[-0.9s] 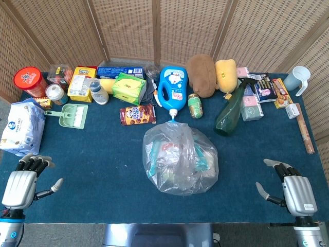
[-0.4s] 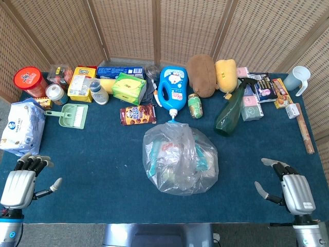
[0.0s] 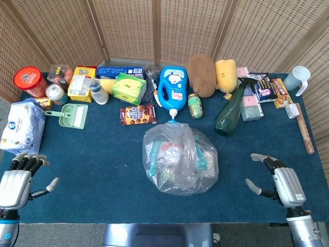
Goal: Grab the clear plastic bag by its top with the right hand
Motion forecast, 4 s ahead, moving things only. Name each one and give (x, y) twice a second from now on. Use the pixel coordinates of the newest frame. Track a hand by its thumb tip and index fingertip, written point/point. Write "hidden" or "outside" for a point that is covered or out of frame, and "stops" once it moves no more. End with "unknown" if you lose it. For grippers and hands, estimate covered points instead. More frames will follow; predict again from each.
clear plastic bag with items: (180, 159) (180, 159) (180, 159) (180, 159) (180, 158) (179, 156) (181, 149) (201, 149) (213, 150)
left hand: (58, 179)/(49, 164) (62, 177)/(54, 163) (60, 176)/(52, 162) (55, 176)/(47, 163) (52, 175)/(44, 164) (51, 175)/(44, 164) (52, 176)/(45, 165) (51, 178)/(44, 166) (50, 179)/(43, 167)
right hand: (246, 180)/(251, 155) (225, 171)/(223, 151) (200, 171)/(196, 149) (180, 167)/(176, 150) (161, 162)/(154, 154) (164, 142)/(148, 148) (205, 108)/(186, 115) (228, 91)/(215, 98) (242, 80)/(232, 88)

